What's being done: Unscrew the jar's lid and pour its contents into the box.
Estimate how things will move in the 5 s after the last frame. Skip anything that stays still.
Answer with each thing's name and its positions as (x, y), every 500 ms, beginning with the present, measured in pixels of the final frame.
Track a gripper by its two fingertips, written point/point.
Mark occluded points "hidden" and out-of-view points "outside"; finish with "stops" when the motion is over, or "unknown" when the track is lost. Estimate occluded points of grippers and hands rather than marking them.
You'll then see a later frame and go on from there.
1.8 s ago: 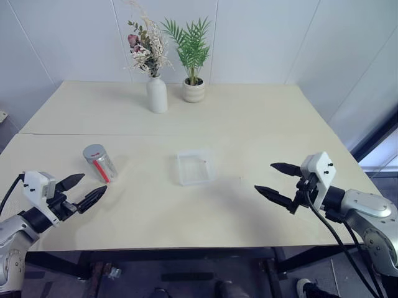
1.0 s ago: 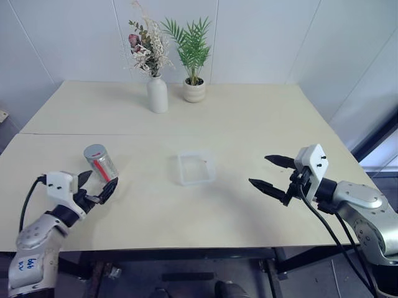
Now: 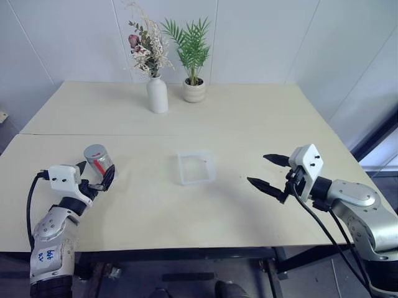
silver jar with red stripe: (103, 166) (104, 165) (107, 165) (144, 148) (184, 150) (202, 150) (205, 148) (206, 149) (206, 154) (207, 158) (209, 159)
grey round lid: (95, 152) (96, 152) (99, 151) (140, 131) (183, 132) (202, 132) (206, 131) (207, 132) (207, 135) (208, 138) (210, 140)
left gripper: (86, 161)/(114, 164) (89, 159)/(114, 160) (92, 157)/(116, 156) (140, 136)/(154, 144) (187, 137)/(194, 148) (205, 139)/(209, 153) (209, 138)/(212, 152) (209, 138)/(213, 152) (210, 141)/(214, 157) (211, 145)/(216, 162) (213, 146)/(216, 163)
right gripper: (262, 156)/(247, 178) (266, 156)/(249, 178) (268, 156)/(251, 178) (245, 127)/(225, 149) (220, 114)/(195, 130) (211, 117)/(186, 131) (208, 117)/(183, 131) (206, 119)/(187, 130) (199, 122)/(186, 138) (194, 126)/(187, 145) (192, 127)/(183, 153)

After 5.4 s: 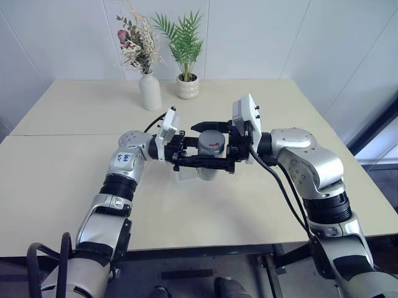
silver jar with red stripe: (210, 158) (210, 158) (210, 163) (208, 166) (206, 168) (202, 167) (196, 166) (198, 167) (203, 170) stops
grey round lid: (211, 140) (212, 141) (211, 145) (210, 148) (207, 150) (202, 150) (195, 148) (198, 150) (203, 153) stops
left gripper: (215, 145)/(216, 163) (215, 145)/(216, 162) (214, 149)/(216, 166) (213, 152)/(215, 169) (210, 154)/(214, 172) (205, 153)/(210, 171) (198, 151)/(205, 168) (201, 153)/(206, 171) (207, 156)/(211, 175) stops
right gripper: (190, 128)/(179, 160) (189, 125)/(179, 158) (187, 127)/(178, 161) (190, 129)/(181, 162) (194, 131)/(186, 161) (203, 131)/(195, 160) (216, 131)/(208, 160) (201, 134)/(194, 165) (188, 133)/(182, 163) (190, 134)/(184, 163) (203, 135)/(196, 164)

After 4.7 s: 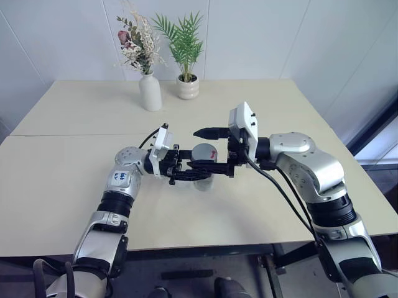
right gripper: (193, 134)/(187, 163) (210, 135)/(203, 165) (209, 134)/(201, 165) (194, 132)/(187, 161) (195, 129)/(187, 158) (204, 132)/(196, 161) (210, 134)/(202, 163) (216, 136)/(207, 165) (203, 130)/(194, 159) (195, 130)/(186, 159) (198, 130)/(188, 157)

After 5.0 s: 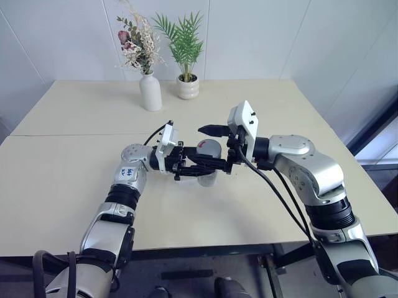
right gripper: (198, 130)/(188, 157) (206, 131)/(196, 158) (211, 132)/(201, 160) (218, 134)/(207, 161) (219, 136)/(208, 164) (213, 131)/(202, 159) (203, 130)/(193, 158) (200, 132)/(190, 161) (199, 135)/(192, 159) stops

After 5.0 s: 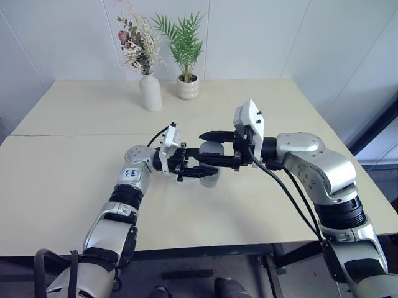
silver jar with red stripe: (210, 167) (211, 166) (213, 166) (213, 165) (213, 163) (214, 174) (216, 170) (196, 146) (178, 141) (163, 141) (152, 140)
grey round lid: (211, 151) (213, 150) (213, 150) (215, 148) (215, 147) (223, 117) (227, 112) (271, 128) (274, 150) (265, 174) (262, 188)
left gripper: (215, 154)/(218, 171) (216, 153)/(220, 170) (217, 153)/(221, 171) (217, 152)/(221, 170) (217, 151)/(221, 168) (220, 163)/(221, 180) (222, 158)/(223, 175) (199, 135)/(204, 152) (180, 130)/(187, 145) (164, 131)/(172, 144) (154, 130)/(163, 142)
right gripper: (199, 137)/(193, 156) (198, 137)/(195, 156) (198, 137)/(195, 156) (199, 135)/(197, 156) (199, 134)/(197, 154) (206, 101)/(203, 125) (211, 95)/(207, 118) (262, 113)/(250, 130) (271, 136)/(255, 149) (267, 159)/(248, 170) (268, 163)/(249, 178)

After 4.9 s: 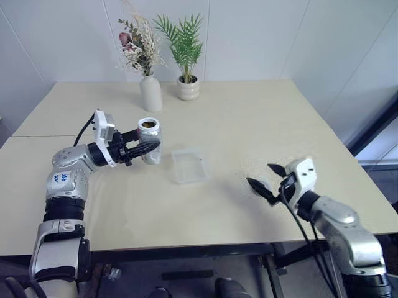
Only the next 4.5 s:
silver jar with red stripe: (150, 141) (160, 135) (176, 134) (187, 130) (198, 127) (203, 128) (206, 126) (207, 122) (198, 108) (180, 88)
grey round lid: (262, 188) (264, 189) (266, 190) (267, 191) (268, 191) (268, 191) (268, 191) (270, 192) stops
left gripper: (151, 130)/(160, 142) (165, 126)/(171, 141) (183, 125)/(186, 142) (195, 125)/(198, 137) (207, 125)/(210, 132) (210, 129)/(212, 136) (212, 128)/(214, 136) (212, 126)/(215, 134) (203, 114)/(207, 112) (186, 92)/(187, 74)
right gripper: (267, 164)/(246, 178) (274, 157)/(258, 180) (280, 153)/(266, 180) (284, 151)/(269, 180) (287, 150)/(272, 179) (289, 148)/(274, 175) (287, 146)/(272, 174) (285, 145)/(272, 173) (285, 143)/(271, 171) (285, 140)/(272, 168)

